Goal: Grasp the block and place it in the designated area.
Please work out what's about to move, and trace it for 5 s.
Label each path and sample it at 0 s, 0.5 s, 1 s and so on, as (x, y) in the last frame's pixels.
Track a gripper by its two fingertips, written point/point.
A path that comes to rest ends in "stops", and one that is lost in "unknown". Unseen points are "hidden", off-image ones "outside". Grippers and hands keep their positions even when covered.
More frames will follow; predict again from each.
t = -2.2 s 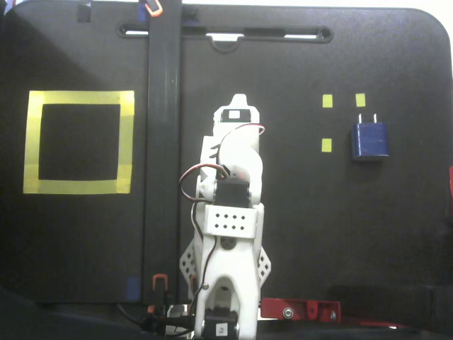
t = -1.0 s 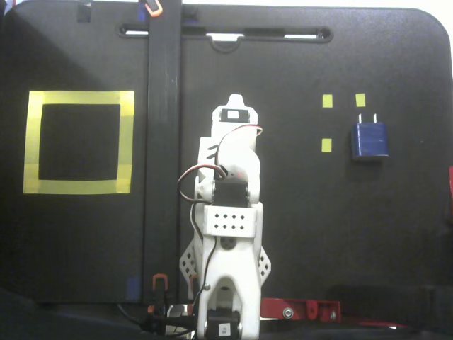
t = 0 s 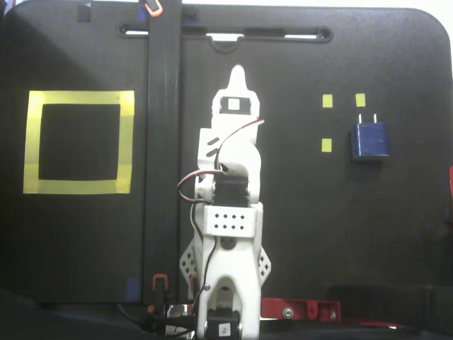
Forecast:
gripper: (238, 63)/(238, 63) (241, 28)/(241, 28) (242, 24)/(242, 24) (274, 31)/(274, 31) (361, 74)/(361, 74) (394, 108)/(394, 108) (404, 99)/(404, 99) (438, 70)/(438, 70) (428, 82)/(428, 82) (403, 111)/(403, 111) (396, 125)/(396, 125)

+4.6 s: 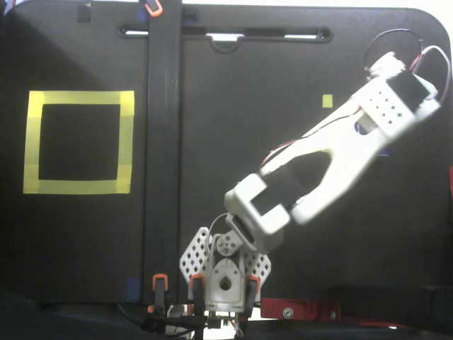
gripper: (399, 115)/(399, 115) (396, 125)/(396, 125) (404, 122)/(404, 122) (401, 119)/(401, 119) (396, 115)/(396, 115) (399, 122)/(382, 122) (412, 121)/(369, 122) (412, 125)/(363, 127) (408, 131)/(359, 129) (396, 134)/(350, 133) (392, 135)/(347, 134)

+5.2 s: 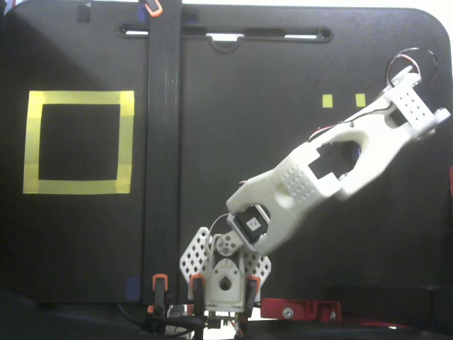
blue charger block: (372, 141) (371, 141) (370, 141) (371, 140) hidden hidden hidden hidden (141, 75) (117, 96) (92, 116)
gripper: (395, 136)/(349, 134) (392, 140)/(360, 140) (392, 140)/(360, 140) (397, 136)/(363, 134) (396, 124)/(360, 121) (390, 120)/(354, 116) (332, 77)/(297, 70) (242, 52)/(208, 45) (158, 77)/(123, 71) (116, 105)/(80, 104) (105, 117)/(70, 118)

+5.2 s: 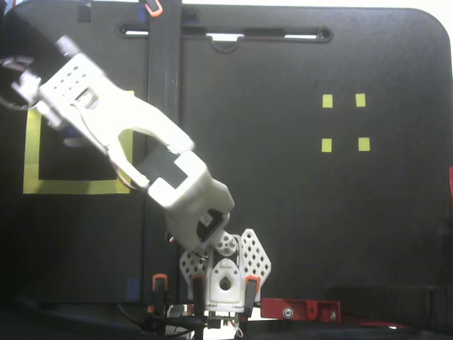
blue charger block: (81, 126) (84, 136) (86, 140) stops
gripper: (100, 121)/(65, 123) (105, 135)/(73, 138) (107, 139)/(75, 142) (109, 140)/(70, 144) (109, 139)/(56, 146) (103, 130)/(47, 136) (102, 123)/(41, 127) (102, 122)/(49, 125) (100, 118)/(97, 118) (89, 107)/(88, 107) (91, 103)/(91, 102)

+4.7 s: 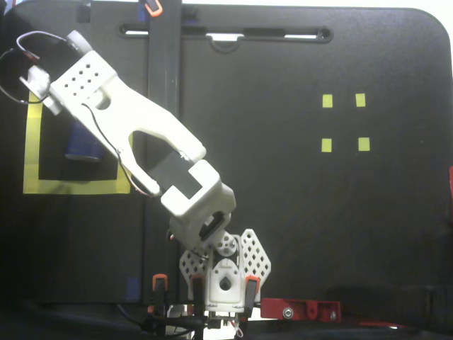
gripper: (87, 102)/(87, 101) (93, 102)/(93, 102) (155, 60)/(155, 60) (237, 46)/(237, 46) (251, 31)/(251, 31) (257, 1)/(257, 1) (244, 22)/(244, 22) (237, 48)/(237, 48) (234, 82)/(234, 82) (232, 93)/(232, 93) (232, 94)/(232, 94)

